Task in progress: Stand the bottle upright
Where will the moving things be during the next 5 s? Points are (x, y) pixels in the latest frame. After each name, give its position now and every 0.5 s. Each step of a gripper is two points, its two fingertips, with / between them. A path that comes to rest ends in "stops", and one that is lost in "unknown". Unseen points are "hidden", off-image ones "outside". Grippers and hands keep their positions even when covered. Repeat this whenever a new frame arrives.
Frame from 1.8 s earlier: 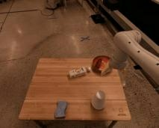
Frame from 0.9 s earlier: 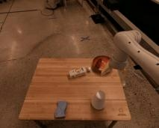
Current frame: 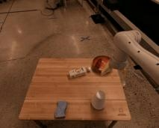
white labeled plastic bottle: (79, 72) (79, 72) (79, 72) (79, 72) (79, 72) (78, 72) (77, 72) (77, 71) (75, 71) (76, 71) (76, 71)
robot's right gripper: (120, 78)/(101, 75) (120, 77)/(101, 75) (110, 73)/(92, 69) (101, 71)/(85, 68) (98, 73)/(83, 70) (97, 76)/(82, 74) (97, 75)/(83, 73) (95, 73)/(81, 70) (90, 69)/(76, 67) (88, 69)/(74, 67) (88, 69)/(74, 66)

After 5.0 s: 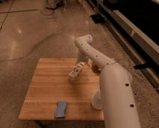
white labeled plastic bottle: (76, 71) (76, 71) (76, 71) (76, 71) (76, 71) (76, 71) (76, 71) (77, 71) (77, 71) (77, 70) (78, 67)
robot's right gripper: (88, 69)/(74, 66) (85, 71)/(72, 68) (84, 70)/(70, 67) (83, 69)/(70, 67) (82, 69)/(69, 67) (78, 68)/(65, 65) (79, 68)/(66, 65) (83, 69)/(70, 67) (83, 70)/(71, 68) (79, 70)/(74, 69) (77, 64)/(76, 64)

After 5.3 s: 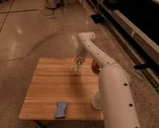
white labeled plastic bottle: (79, 64) (83, 65) (86, 69) (86, 74) (87, 77) (85, 81) stops
robot's right gripper: (78, 61)/(78, 61) (82, 63)/(81, 63) (83, 67)/(83, 67) (84, 71)/(80, 73) (87, 70)/(77, 80) (85, 73)/(76, 84) (85, 74)/(75, 85) (84, 73)/(74, 84) (84, 73)/(72, 81) (83, 73)/(72, 82) (85, 72)/(76, 82)

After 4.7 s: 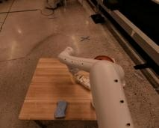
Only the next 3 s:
white labeled plastic bottle: (84, 82) (85, 81) (85, 80) (86, 77) (85, 73) (82, 71) (81, 68)
robot's right gripper: (84, 73)/(74, 82) (85, 73)/(77, 82) (82, 76)/(80, 78) (81, 73)/(81, 73) (80, 69)/(80, 70) (78, 66)/(77, 66) (77, 62)/(77, 62)

